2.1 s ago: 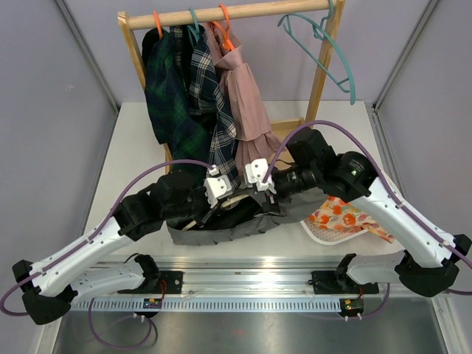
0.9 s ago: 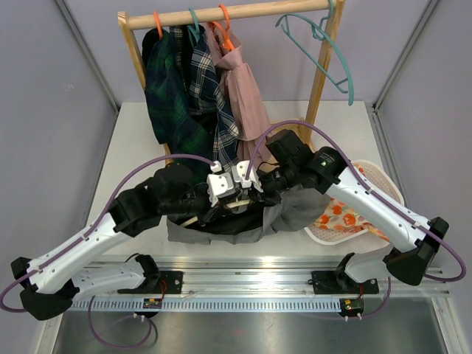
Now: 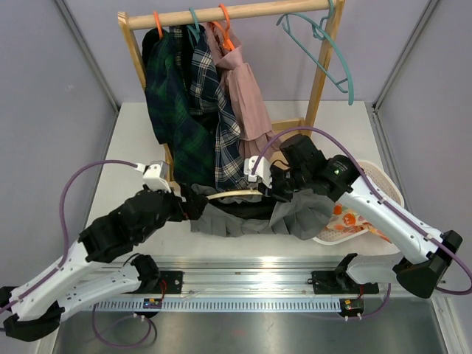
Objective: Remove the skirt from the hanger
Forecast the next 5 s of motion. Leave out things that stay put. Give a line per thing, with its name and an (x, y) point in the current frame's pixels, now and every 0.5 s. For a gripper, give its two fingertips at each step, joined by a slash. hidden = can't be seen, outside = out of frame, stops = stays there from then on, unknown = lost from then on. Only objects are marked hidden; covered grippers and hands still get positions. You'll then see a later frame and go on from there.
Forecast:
grey pleated skirt: (261, 211) (263, 211) (270, 209) (272, 210) (270, 209) (269, 208) (281, 202) (287, 204) (289, 217) (282, 214) (269, 208)
cream hanger: (247, 200) (249, 201) (251, 190) (252, 188) (249, 181) (246, 170) (248, 150) (249, 159) (239, 193) (230, 198) (214, 198)
robot's left gripper: (181, 198)/(206, 198) (184, 200)/(198, 197) (189, 202)/(190, 202) (177, 205)/(194, 199) (171, 199)/(192, 210) (196, 198)/(197, 199) (201, 201)/(202, 202) (158, 181)/(181, 202) (211, 182)/(223, 212) (226, 201)/(226, 203) (202, 204)/(204, 206)
robot's right gripper: (263, 197)/(263, 194) (266, 198)/(266, 195) (274, 189)/(274, 186) (278, 189)/(279, 185) (276, 181)/(276, 177) (275, 175)/(276, 171) (283, 149)/(283, 146) (282, 160)/(283, 157) (261, 186)/(260, 183) (258, 189)/(256, 185) (265, 160)/(274, 136)

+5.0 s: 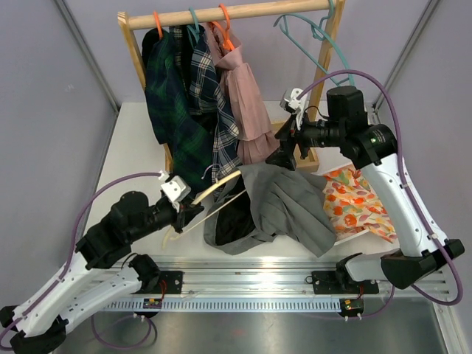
grey pleated skirt: (268, 208) (267, 207) (267, 207) (274, 198) (278, 198) (273, 204) (268, 210) stops
cream hanger: (212, 198) (210, 199) (209, 199) (203, 198) (195, 198) (198, 195) (204, 192) (222, 196) (232, 203) (238, 205) (241, 203)
robot's left gripper: (202, 204)/(203, 206) (198, 205)/(200, 207) (198, 206)/(200, 208) (191, 207)/(193, 210) (176, 210)/(178, 213) (171, 211)/(173, 214) (183, 205)/(185, 208) (201, 205)/(203, 208) (211, 210)/(212, 213) (215, 209)/(215, 212) (206, 188)/(217, 219)
robot's right gripper: (266, 160)/(275, 137) (289, 181)/(303, 163) (290, 181)/(290, 181) (304, 157)/(304, 157) (316, 158)/(316, 158) (316, 163)/(316, 163) (291, 198)/(292, 195) (297, 208)/(299, 186) (295, 210)/(294, 180) (291, 209)/(287, 191) (292, 206)/(292, 203)

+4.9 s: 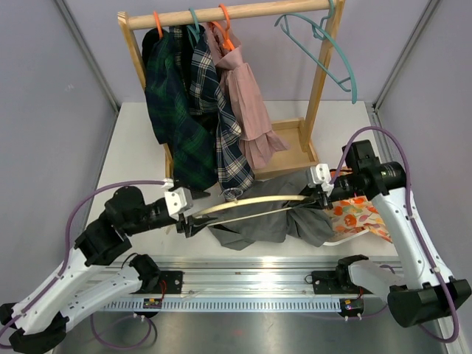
grey pleated skirt: (268, 210) (268, 210) (268, 210) (268, 210) (268, 210) (268, 210) (268, 210) (268, 210) (268, 210) (268, 210) (279, 204)
cream hanger: (240, 206) (245, 177) (286, 91) (305, 77) (303, 67) (305, 58) (307, 55) (309, 54) stops
robot's left gripper: (210, 195)/(218, 218) (144, 169)/(171, 194) (141, 170)/(169, 184) (151, 172)/(178, 185) (161, 175)/(188, 189) (171, 178)/(195, 192) (182, 179)/(205, 195) (210, 184)/(230, 203) (229, 197)/(246, 216) (228, 197)/(245, 217) (219, 195)/(239, 214)
robot's right gripper: (292, 205)/(291, 202) (299, 193)/(300, 190) (321, 146)/(323, 144) (335, 126)/(338, 125) (324, 105)/(327, 104) (326, 94)/(328, 93) (325, 84)/(328, 83) (318, 97)/(348, 85) (314, 190)/(327, 160) (299, 214)/(298, 187) (289, 187)/(289, 187)

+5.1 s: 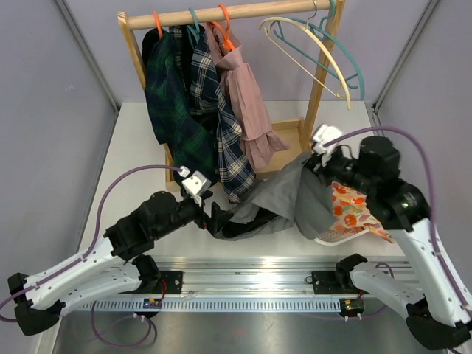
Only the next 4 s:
grey pleated skirt: (283, 202) (325, 186) (369, 171) (384, 179) (349, 194) (333, 202) (334, 205) stops
robot's left gripper: (213, 194)/(233, 213) (202, 192)/(223, 211) (202, 191)/(223, 211) (199, 191)/(221, 211) (197, 192)/(218, 212) (195, 193)/(217, 212) (193, 194)/(215, 213) (184, 186)/(208, 203) (150, 180)/(180, 186)
robot's right gripper: (302, 159)/(302, 159) (361, 129)/(361, 129) (457, 87)/(457, 87) (420, 102)/(420, 102) (363, 146)/(363, 146) (346, 202)/(346, 202) (336, 230)/(345, 217) (341, 199)/(365, 178) (321, 163)/(348, 151)

